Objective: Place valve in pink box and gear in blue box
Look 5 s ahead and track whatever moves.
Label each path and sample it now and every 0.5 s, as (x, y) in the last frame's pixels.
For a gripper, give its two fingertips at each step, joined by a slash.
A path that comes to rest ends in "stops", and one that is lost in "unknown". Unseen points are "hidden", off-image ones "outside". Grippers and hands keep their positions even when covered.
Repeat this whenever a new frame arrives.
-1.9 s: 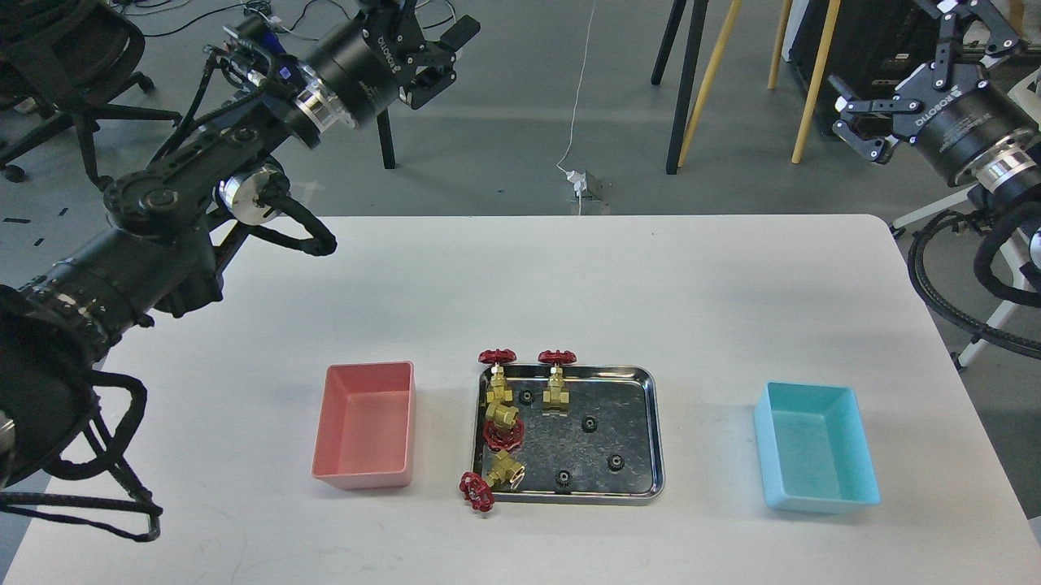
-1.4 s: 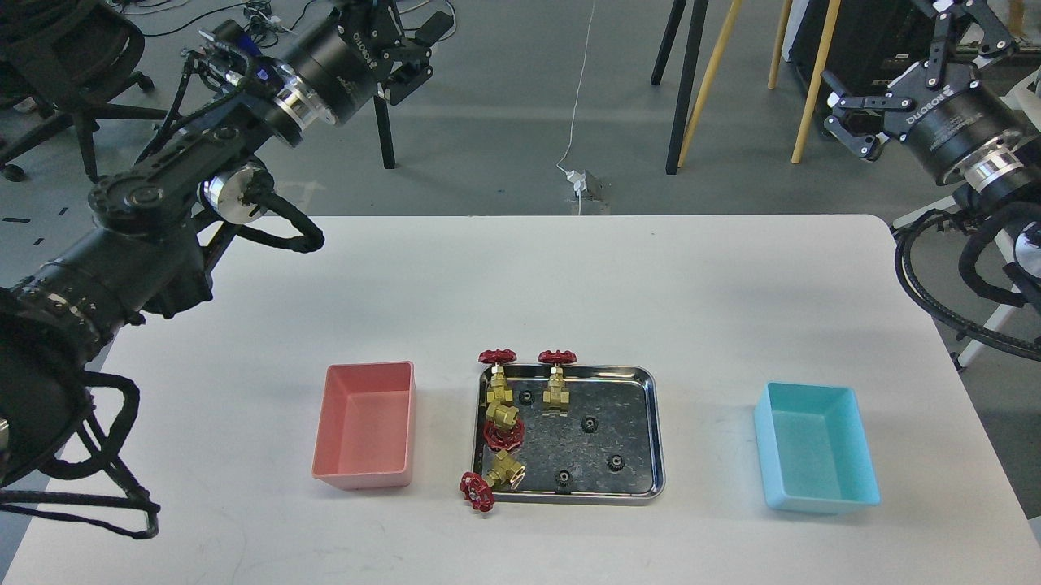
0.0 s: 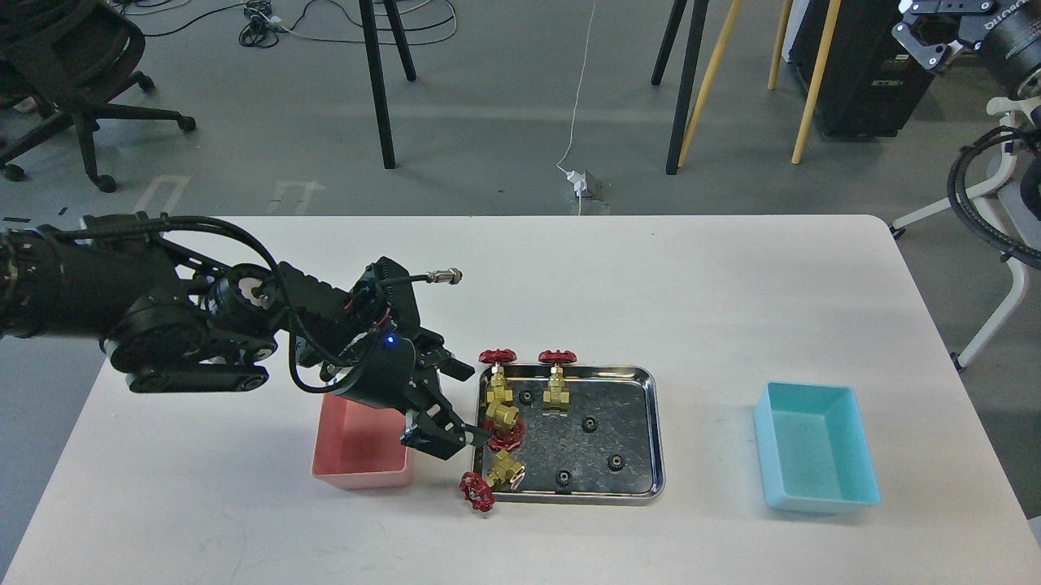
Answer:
brass valve with red handwheel: (503, 427) (503, 427) (503, 427) (503, 427) (504, 427) (508, 427) (512, 426) (499, 410) (452, 402) (397, 397) (355, 401)
robot's left gripper: (477, 438)/(460, 380) (476, 428)/(463, 373) (488, 434)/(477, 383) (499, 436)/(489, 390) (499, 431)/(492, 399) (501, 423)/(497, 407) (502, 422)/(499, 407) (493, 407)/(490, 392) (406, 310)/(400, 296) (347, 368)/(340, 355) (339, 400)/(331, 386)
robot's right gripper: outside outside outside/(901, 18) outside/(901, 24) outside/(900, 30) outside/(898, 40) outside/(898, 52) outside/(897, 51) outside/(895, 43) outside outside

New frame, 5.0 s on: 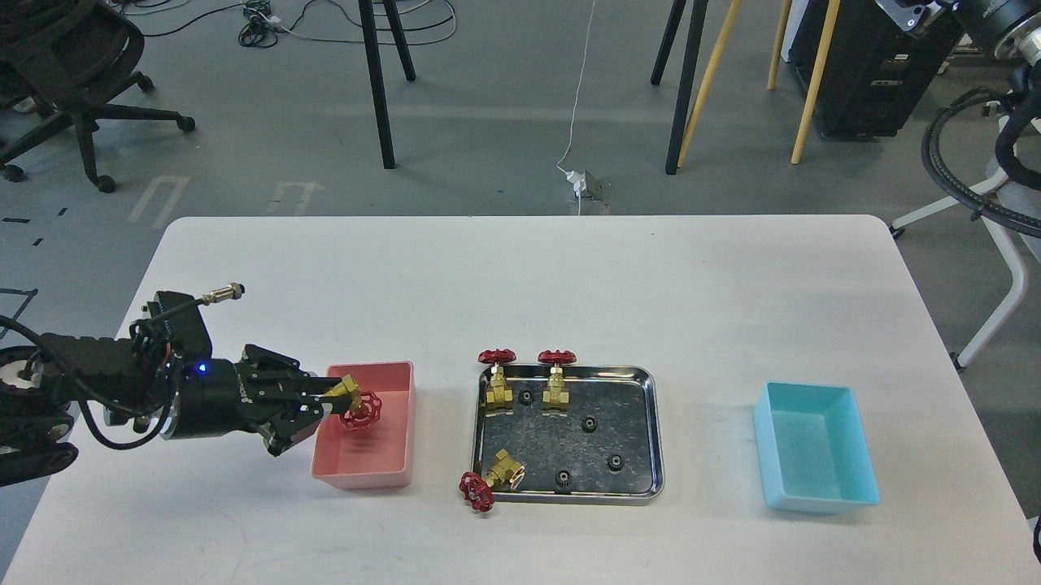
brass valve with red handwheel: (355, 401) (355, 445) stops
robot's left gripper: (338, 400)/(331, 387) (353, 427)/(341, 404) (359, 311)/(333, 287) (413, 117)/(399, 140) (468, 5)/(461, 48) (461, 57)/(454, 99) (463, 69)/(455, 110) (469, 86)/(462, 126) (464, 98)/(456, 138) (469, 105)/(461, 144) (469, 110)/(461, 149)
robot's right gripper: outside outside outside/(761, 53) (592, 219)/(630, 266) (577, 394)/(635, 388) (570, 434)/(605, 417) (599, 457)/(633, 438) (598, 467)/(631, 449) (600, 472)/(627, 457) (604, 474)/(629, 461) (603, 464)/(629, 452)

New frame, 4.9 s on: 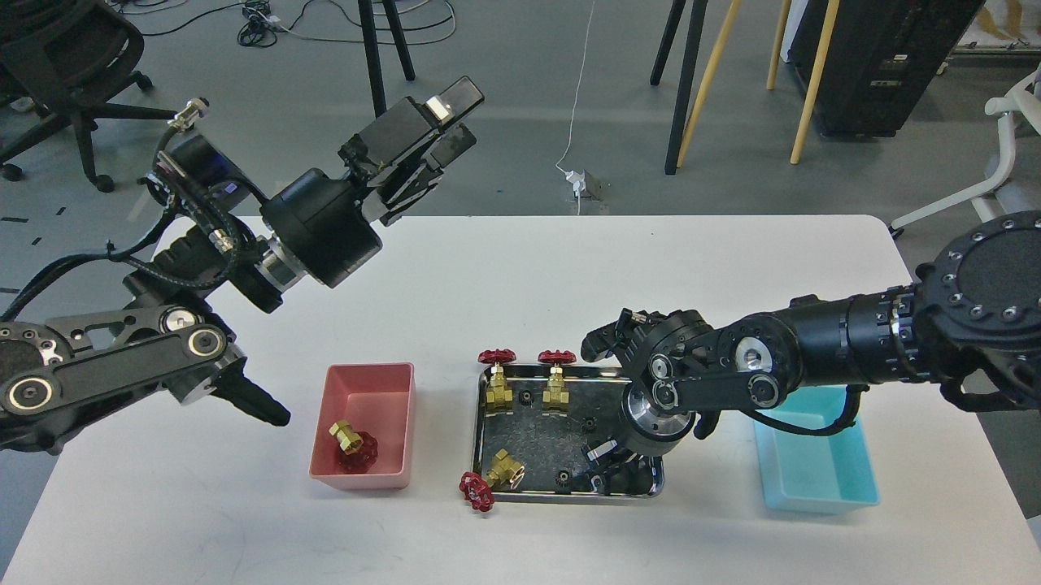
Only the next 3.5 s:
small black gear: hidden hidden (607, 398) (787, 413) (840, 431) (823, 446) (805, 460) (795, 463)
robot's left gripper: (469, 109)/(461, 149) (467, 115)/(459, 154) (466, 124)/(459, 163) (493, 137)/(486, 176) (504, 154)/(495, 191) (498, 159)/(489, 195) (414, 20)/(420, 85) unknown
robot's right gripper: (603, 465)/(629, 452) (612, 463)/(619, 459) (623, 389)/(623, 389) (823, 383)/(824, 383) (831, 425)/(863, 429) (773, 357)/(837, 378) outside/(745, 84) unknown

